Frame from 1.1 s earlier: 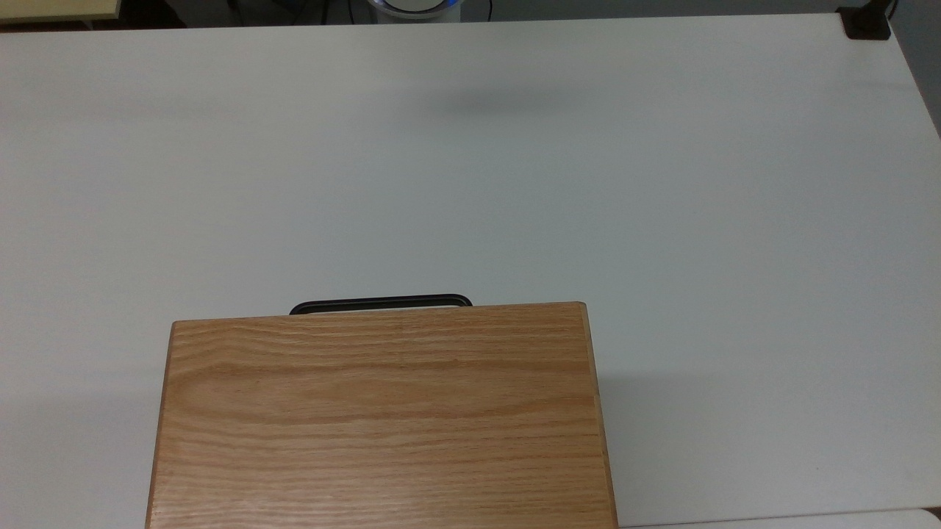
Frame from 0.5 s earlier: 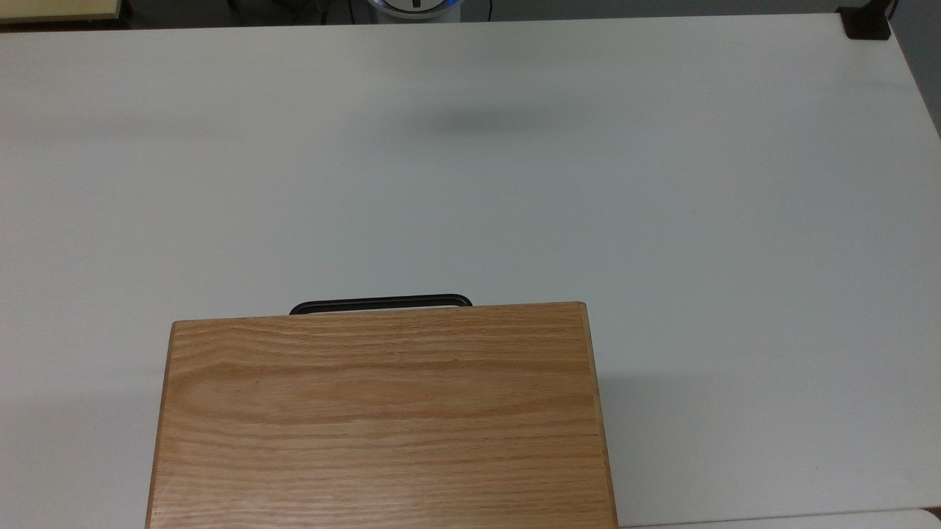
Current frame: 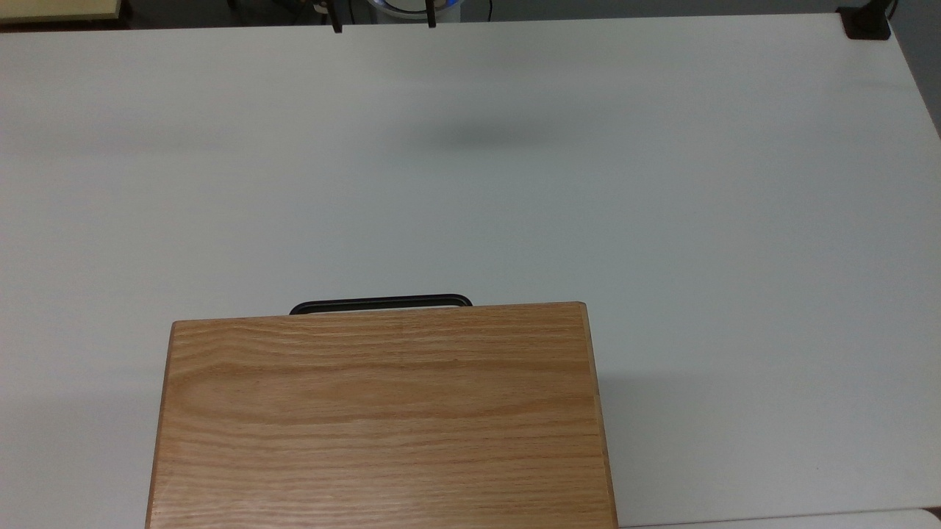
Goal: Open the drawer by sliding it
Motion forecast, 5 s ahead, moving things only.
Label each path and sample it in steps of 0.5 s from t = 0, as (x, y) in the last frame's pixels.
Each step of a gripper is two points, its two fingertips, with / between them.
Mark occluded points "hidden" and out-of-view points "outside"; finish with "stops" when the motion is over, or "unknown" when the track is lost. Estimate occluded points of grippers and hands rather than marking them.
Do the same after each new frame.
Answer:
wooden drawer with black handle: (387, 447) (387, 447) (387, 447) (387, 447) (387, 447) (387, 445) (386, 432) (385, 373) (383, 278) (382, 225) (382, 215)
gripper: (344, 26)/(429, 21) (362, 48)/(446, 50) (357, 81)/(405, 119) (342, 183)/(346, 223) (360, 229)/(359, 266) (374, 282)/(371, 313) (370, 299)/(369, 307) (369, 249)/(370, 256) (370, 142)/(371, 148) (375, 99)/(381, 107) (373, 8)/(426, 34)

